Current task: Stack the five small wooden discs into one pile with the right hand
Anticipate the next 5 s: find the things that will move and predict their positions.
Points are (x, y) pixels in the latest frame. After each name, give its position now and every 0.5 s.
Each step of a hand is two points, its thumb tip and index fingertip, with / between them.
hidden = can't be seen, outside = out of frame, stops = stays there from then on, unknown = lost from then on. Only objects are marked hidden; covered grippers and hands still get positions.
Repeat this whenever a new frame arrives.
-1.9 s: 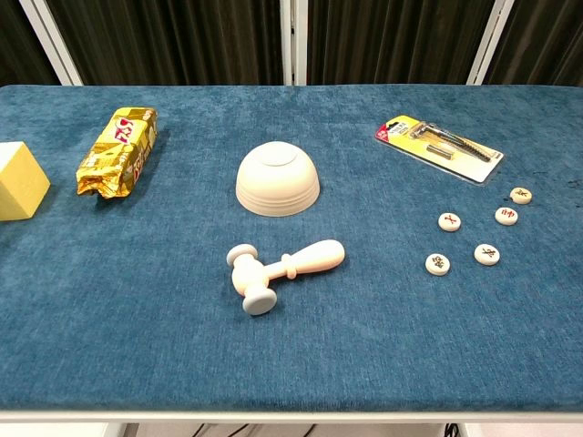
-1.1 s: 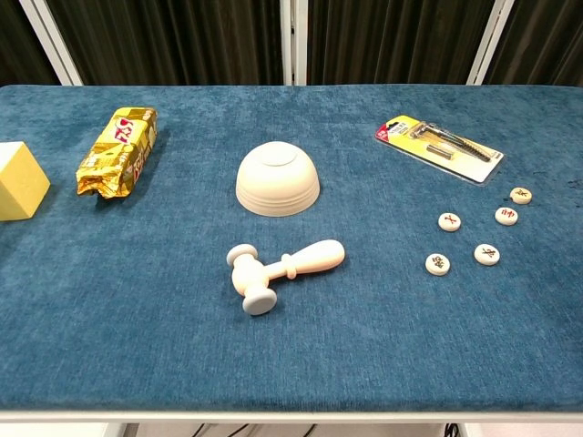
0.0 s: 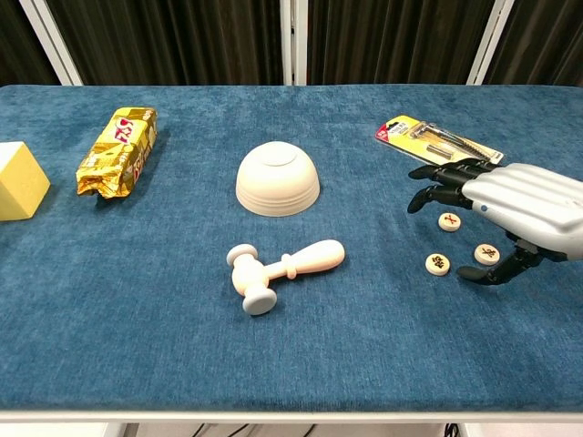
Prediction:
wooden disc with dense black character: (437, 264) (437, 264) (439, 265) (466, 249) (485, 246) (491, 249) stops
black and silver robot hand: (458, 271)/(410, 210) (446, 279)/(413, 242) (445, 278)/(430, 259) (472, 262)/(457, 240) (490, 259)/(476, 238) (496, 261)/(480, 242) (499, 261)/(475, 234) (497, 223)/(471, 191) (477, 215)/(447, 176) (461, 228)/(434, 190) (456, 232)/(437, 206)

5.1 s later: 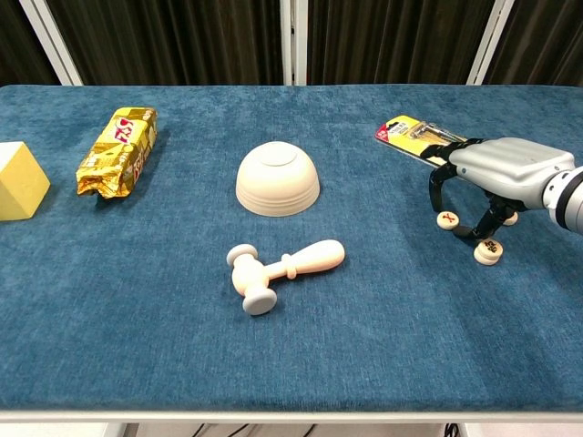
wooden disc with red cross character: (447, 220) (445, 217) (469, 188) (492, 225) (497, 236) (497, 243) (495, 244) stops
black and silver robot hand: (455, 231)/(438, 210) (451, 228)/(438, 208) (475, 200)/(462, 180) (500, 235)/(482, 217) (506, 246)/(487, 229) (505, 254)/(487, 235) (503, 255)/(484, 236) (504, 251)/(480, 230) (521, 232)/(484, 198) (530, 219)/(496, 185) (519, 226)/(499, 207)

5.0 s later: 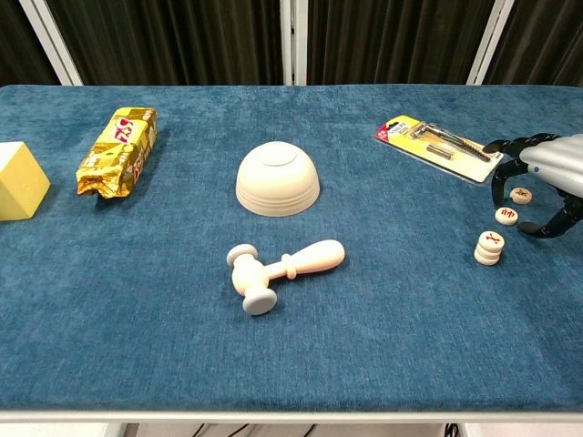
wooden disc with red general character: (507, 216) (507, 216) (507, 217) (504, 215) (496, 229) (496, 233) stops
black and silver robot hand: (519, 226)/(499, 207) (516, 227)/(501, 208) (513, 227)/(501, 208) (510, 224)/(496, 206) (506, 238)/(487, 219) (506, 243)/(486, 225) (503, 245)/(483, 227) (507, 239)/(484, 217) (520, 220)/(489, 192) (539, 204)/(513, 170) (536, 210)/(517, 182)

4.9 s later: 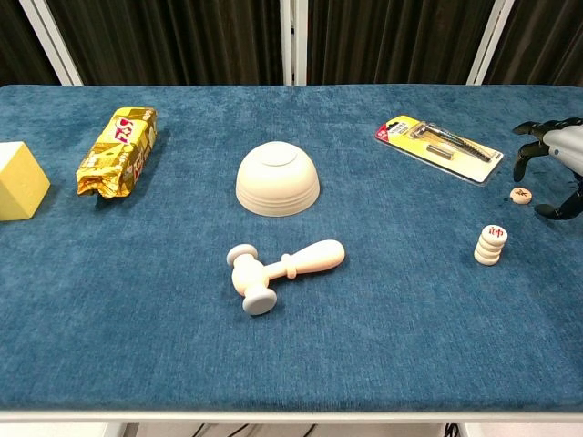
tan wooden disc with black character: (520, 196) (521, 196) (522, 199) (515, 196) (506, 202) (500, 217) (497, 225) stops
black and silver robot hand: (537, 209)/(517, 180) (533, 212)/(517, 188) (528, 209)/(517, 191) (521, 207)/(507, 188) (513, 214)/(498, 194) (508, 228)/(491, 209) (505, 236)/(487, 217) (506, 238)/(487, 218) (509, 236)/(483, 213) (505, 234)/(467, 194) (492, 198)/(461, 201)

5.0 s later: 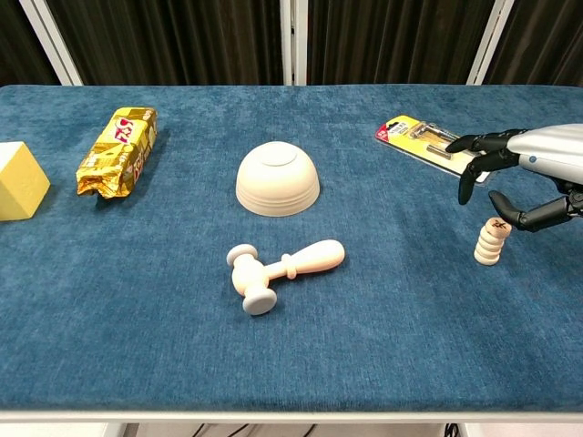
black and silver robot hand: (491, 194)/(462, 203) (496, 205)/(469, 217) (501, 213)/(475, 226) (506, 216)/(479, 229) (508, 216)/(481, 229) (509, 222)/(482, 234) (511, 223)/(485, 235) (513, 205)/(478, 219) (557, 227)/(521, 245) (576, 252)/(538, 266) (564, 263)/(521, 268)

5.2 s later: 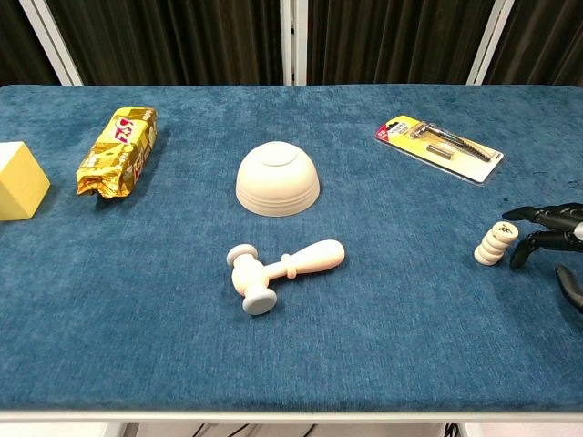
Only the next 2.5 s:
black and silver robot hand: (559, 267)/(514, 268) (553, 269)/(507, 269) (553, 268)/(506, 268) (565, 243)/(512, 244) (580, 206)/(518, 209) outside

